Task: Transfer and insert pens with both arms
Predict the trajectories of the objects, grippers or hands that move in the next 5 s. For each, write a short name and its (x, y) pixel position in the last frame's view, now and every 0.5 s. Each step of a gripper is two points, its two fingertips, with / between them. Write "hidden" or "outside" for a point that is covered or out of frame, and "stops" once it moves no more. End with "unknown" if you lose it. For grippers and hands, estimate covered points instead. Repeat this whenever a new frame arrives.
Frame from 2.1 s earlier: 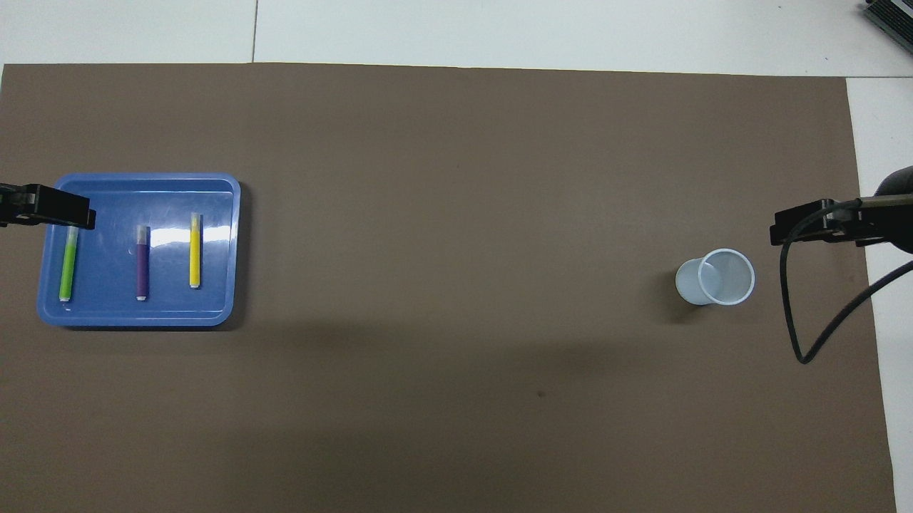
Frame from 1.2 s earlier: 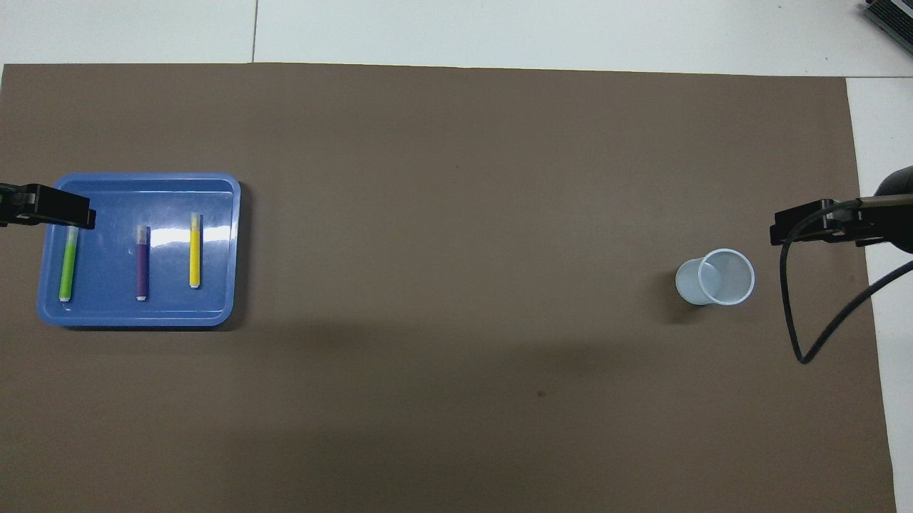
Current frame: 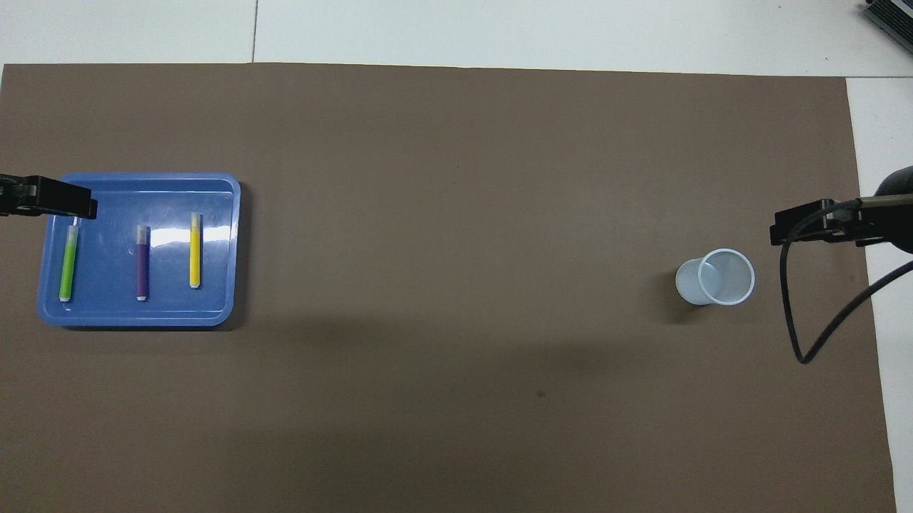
robot's left gripper: (87, 207)/(4, 205) (79, 207)/outside (97, 218)/(21, 220) (122, 224)/(53, 225) (145, 223)/(83, 224) (162, 215)/(108, 217) (179, 211)/(128, 214) (193, 209)/(145, 211) (200, 216)/(154, 220) (206, 222)/(166, 228) (206, 225)/(172, 230)

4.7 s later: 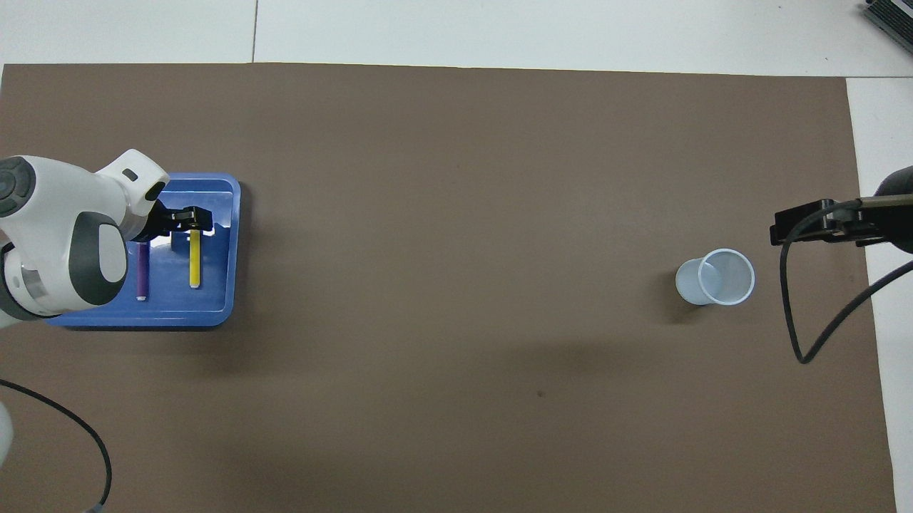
yellow pen: (195, 251) (195, 251) (191, 251) (191, 250) (191, 249) (180, 238) (170, 224) (177, 201) (195, 178) (217, 168) (255, 176)
robot's left gripper: (207, 224)/(167, 229) (203, 225)/(175, 229) (194, 225)/(184, 227) (196, 225)/(186, 226) (195, 224)/(186, 225) (184, 211)/(174, 213) (166, 195)/(156, 199) (166, 172)/(157, 179) (175, 154)/(168, 164) (188, 145)/(183, 158) (228, 158)/(225, 171)
robot's right gripper: (858, 237)/(778, 236) (858, 237)/(778, 236) (858, 237)/(778, 236) (858, 237)/(778, 236) (858, 237)/(778, 236) (858, 237)/(778, 236) (858, 237)/(778, 236) (859, 237)/(778, 236) outside/(826, 253) (881, 252)/(795, 267) (734, 229)/(671, 234)

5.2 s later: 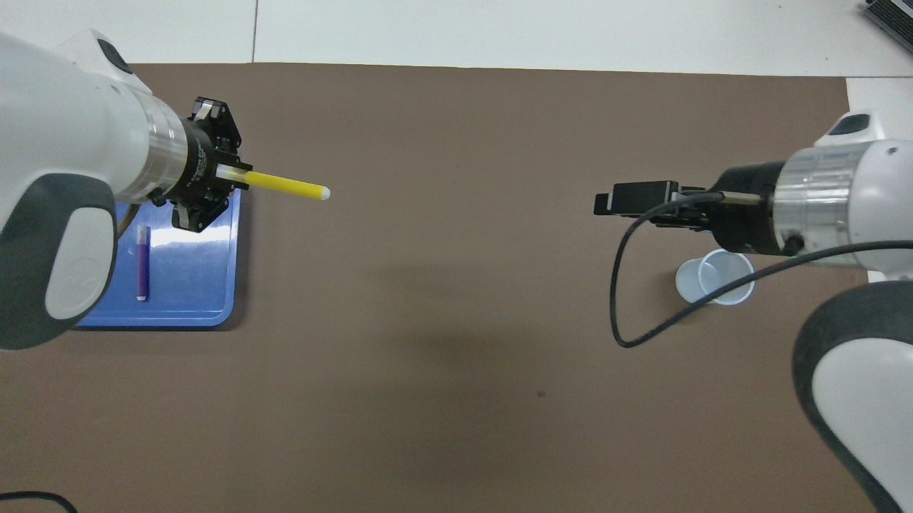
yellow pen: (275, 182) (305, 194) (315, 198) stops
robot's left gripper: (242, 168)/(240, 181) (270, 179)/(267, 193) (277, 182)/(275, 196) stops
robot's right gripper: (652, 216)/(596, 204) (521, 218)/(478, 172) (437, 213)/(408, 154) (383, 230)/(358, 176) (370, 230)/(350, 185) (359, 224)/(344, 190) (360, 217)/(348, 190) (360, 210)/(352, 190) (358, 221)/(344, 188) (351, 213)/(343, 193) (347, 209)/(342, 195)

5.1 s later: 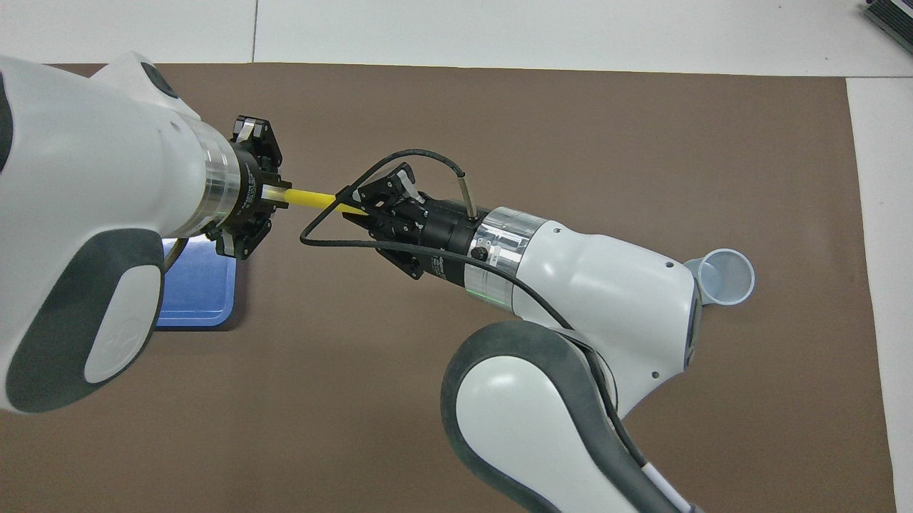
yellow pen: (318, 201) (324, 202) (416, 218) (553, 230) (692, 237) (750, 263) (735, 268) (721, 270) stops
robot's left gripper: (280, 185)/(278, 200) (280, 177)/(275, 207) (277, 162)/(266, 225) (243, 198)/(211, 240) (140, 231)/(100, 251) (116, 250)/(76, 261) (125, 237)/(83, 246) (133, 230)/(94, 236) (139, 228)/(102, 231) (143, 227)/(107, 229) (148, 227)/(116, 229)
robot's right gripper: (347, 209)/(342, 194) (355, 205)/(348, 192) (429, 213)/(419, 207) (566, 218)/(555, 220) (697, 216)/(687, 223) (767, 240)/(757, 248) (747, 246)/(738, 253) (742, 256)/(725, 268) (763, 244)/(715, 278) (759, 245)/(709, 278) (779, 238)/(725, 268)

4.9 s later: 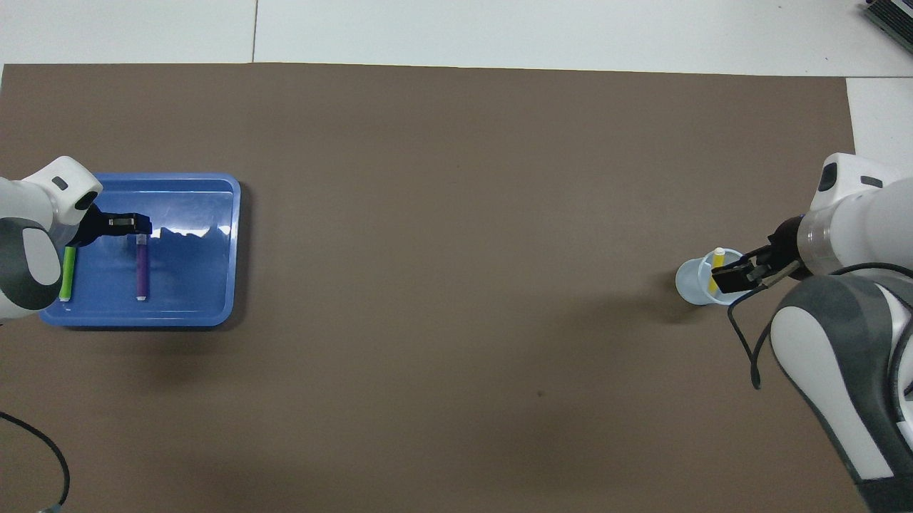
purple pen: (143, 262) (143, 262) (142, 262) (137, 262) (138, 262) (133, 259) (130, 250) (140, 237) (151, 226) (182, 217) (228, 211)
robot's left gripper: (146, 226)/(115, 228) (148, 226)/(121, 228) (146, 228)/(128, 229) (141, 228)/(132, 228) (142, 228)/(133, 229) (136, 223)/(128, 225) (126, 213)/(117, 216) (122, 200)/(114, 206) (115, 191)/(109, 201) (144, 193)/(140, 204) (185, 196)/(184, 208)
robot's right gripper: (772, 242)/(719, 273) (782, 243)/(728, 273) (778, 268)/(720, 290) (698, 284)/(646, 290) (584, 276)/(531, 276) (571, 258)/(526, 245) (540, 263)/(494, 249) (538, 253)/(495, 230) (522, 263)/(478, 240) (521, 263)/(478, 239) (479, 264)/(443, 225)

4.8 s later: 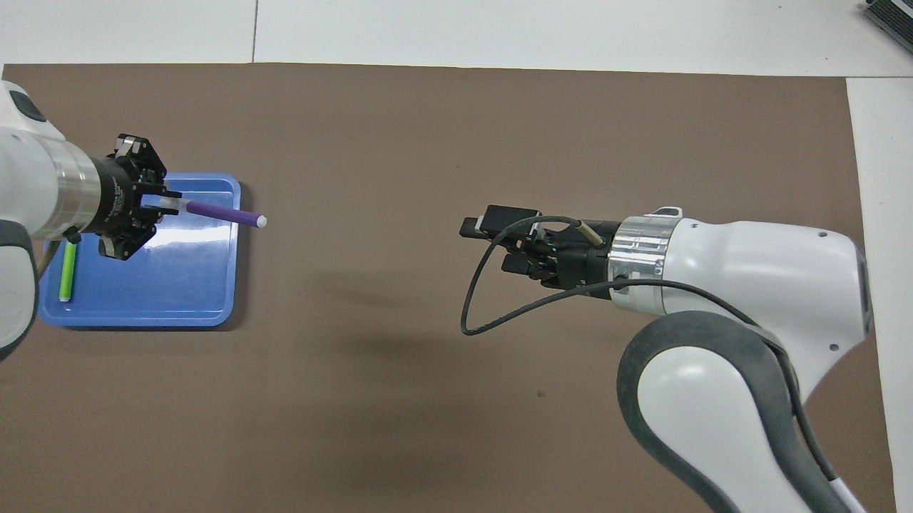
purple pen: (214, 211) (247, 211) (267, 217) stops
robot's left gripper: (169, 194)/(167, 206) (200, 203)/(200, 216) (221, 211)/(222, 224) (233, 214)/(234, 227) stops
robot's right gripper: (504, 261)/(466, 228) (448, 264)/(418, 215) (409, 252)/(381, 200) (365, 246)/(333, 195) (340, 242)/(314, 205) (338, 232)/(316, 200) (331, 225)/(317, 204) (321, 226)/(310, 209) (321, 225)/(310, 209) (319, 220)/(311, 209) (318, 218)/(311, 207)

